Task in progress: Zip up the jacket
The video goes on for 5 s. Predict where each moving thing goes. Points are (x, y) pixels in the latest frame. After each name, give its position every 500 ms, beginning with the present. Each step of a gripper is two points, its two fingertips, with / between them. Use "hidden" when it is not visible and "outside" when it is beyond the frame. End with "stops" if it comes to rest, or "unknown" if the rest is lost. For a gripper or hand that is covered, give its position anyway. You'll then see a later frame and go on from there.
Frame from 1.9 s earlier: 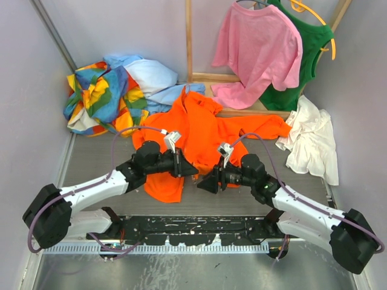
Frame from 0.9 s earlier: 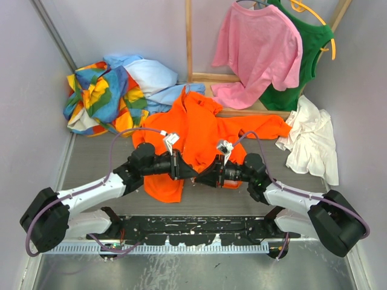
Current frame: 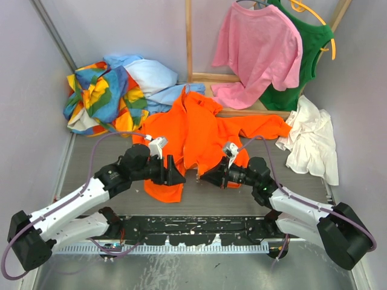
robot's left gripper: (175, 178)/(185, 180) (172, 188)/(185, 192) (176, 190)/(184, 193) (181, 189)/(181, 189) (178, 190)/(179, 190) (156, 191)/(166, 191) (160, 188)/(172, 191) (164, 191)/(173, 194) (165, 194)/(169, 196) (169, 193)/(170, 193) (175, 178)/(176, 178)
robot's right gripper: (201, 176)/(201, 176) (204, 178)/(204, 178) (208, 173)/(208, 173) (211, 172)/(211, 172) (211, 171)/(212, 171) (211, 172)/(212, 172) (211, 172)/(211, 172) (211, 173)/(211, 173) (211, 173)/(211, 173) (211, 173)/(211, 173) (208, 176)/(208, 176)

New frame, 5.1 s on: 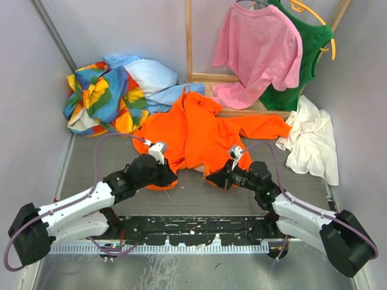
robot's left gripper: (176, 177)/(177, 177) (187, 170)/(187, 170) (188, 166)/(188, 167) (188, 161)/(188, 162) (192, 163)/(192, 163) stops
robot's right gripper: (207, 176)/(207, 176) (201, 178)/(202, 177) (204, 173)/(204, 173) (203, 173)/(203, 173) (200, 171)/(200, 171) stops

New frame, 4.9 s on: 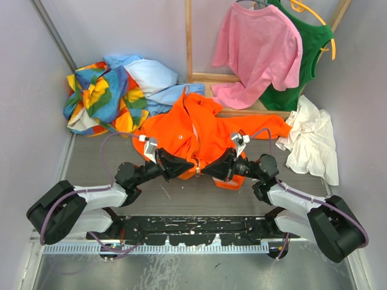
robot's left gripper: (193, 163)/(194, 164) (193, 169)/(193, 169) (193, 173)/(193, 173) (193, 170)/(193, 170) (195, 175)/(195, 176) (195, 177)/(195, 177) (195, 178)/(196, 178) (195, 178)/(196, 178) stops
robot's right gripper: (201, 170)/(201, 170) (200, 171)/(200, 171) (199, 171)/(199, 171) (199, 165)/(200, 163) (199, 174)/(204, 164) (197, 194)/(202, 178) (195, 190)/(201, 176) (198, 184)/(202, 175) (200, 187)/(204, 180) (201, 192)/(205, 183) (202, 185)/(204, 181)

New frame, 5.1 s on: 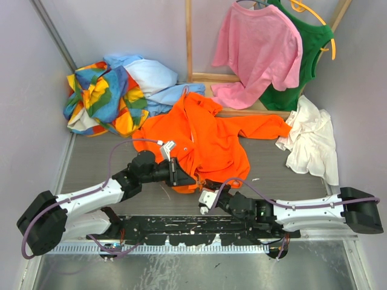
orange jacket: (202, 141) (202, 141) (202, 141) (201, 141) (201, 143) (201, 141) (198, 138) (196, 143) (196, 146) (195, 148) (195, 150)
robot's left gripper: (195, 182)/(195, 182) (195, 182)/(195, 182) (195, 183)/(195, 183) (188, 185)/(189, 185) (181, 189)/(181, 189) (167, 169)/(168, 169) (149, 119)/(150, 119) (143, 153)/(144, 153) (140, 157)/(142, 157) (142, 151)/(162, 155) (177, 146)/(192, 152)
robot's right gripper: (203, 184)/(205, 179) (202, 183)/(204, 179) (202, 182)/(202, 181) (198, 181)/(198, 180) (200, 171)/(200, 170) (202, 153)/(202, 152) (197, 111)/(198, 110) (196, 142)/(197, 142) (210, 135)/(211, 134) (200, 143)/(201, 143) (196, 146)/(196, 145)

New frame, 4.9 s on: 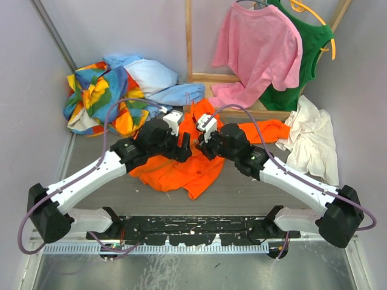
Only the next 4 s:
orange jacket: (195, 150) (195, 150) (186, 138) (187, 144) (189, 157) (193, 161) stops
robot's left gripper: (175, 146)/(191, 153) (182, 146)/(183, 146) (160, 109)/(161, 109) (155, 132)/(156, 132) (151, 151)/(152, 151) (144, 164)/(154, 164) (113, 162)/(134, 161) (88, 161)/(109, 160) (88, 161)/(110, 160)
robot's right gripper: (196, 146)/(196, 146) (200, 140)/(200, 140) (222, 93)/(222, 93) (231, 113)/(232, 113) (242, 128)/(243, 127) (250, 143)/(251, 143) (255, 142)/(278, 144) (267, 142)/(290, 148) (272, 142)/(294, 149)

